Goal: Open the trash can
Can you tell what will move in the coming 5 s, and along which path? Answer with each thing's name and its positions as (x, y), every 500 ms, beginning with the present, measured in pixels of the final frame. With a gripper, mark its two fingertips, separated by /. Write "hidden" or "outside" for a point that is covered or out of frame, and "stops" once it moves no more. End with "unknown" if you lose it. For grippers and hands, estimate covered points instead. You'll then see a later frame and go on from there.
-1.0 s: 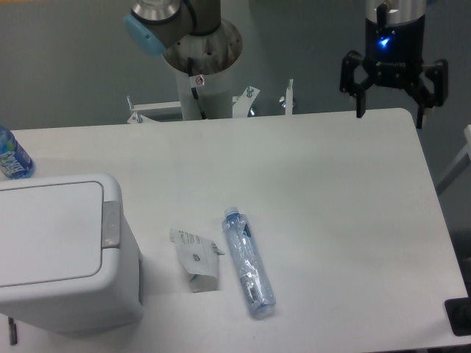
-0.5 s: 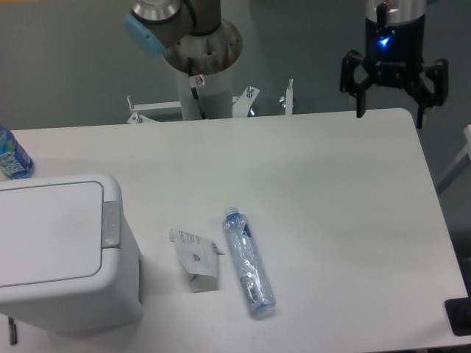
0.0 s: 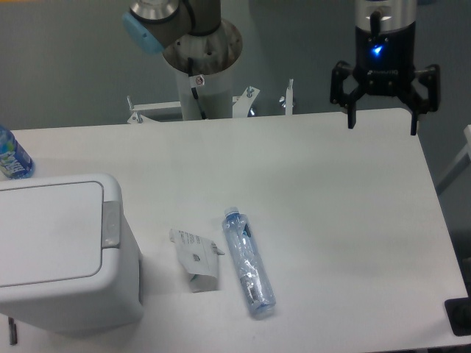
gripper: (413, 132)/(355, 127) (374, 148)/(316, 147) (304, 183)/(247, 190) (220, 206)/(162, 210) (184, 218)/(126, 220) (173, 223)/(115, 224) (169, 229)/(111, 229) (169, 231)/(112, 232) (169, 232)/(112, 232) (181, 225)/(117, 226) (260, 209)/(192, 223)

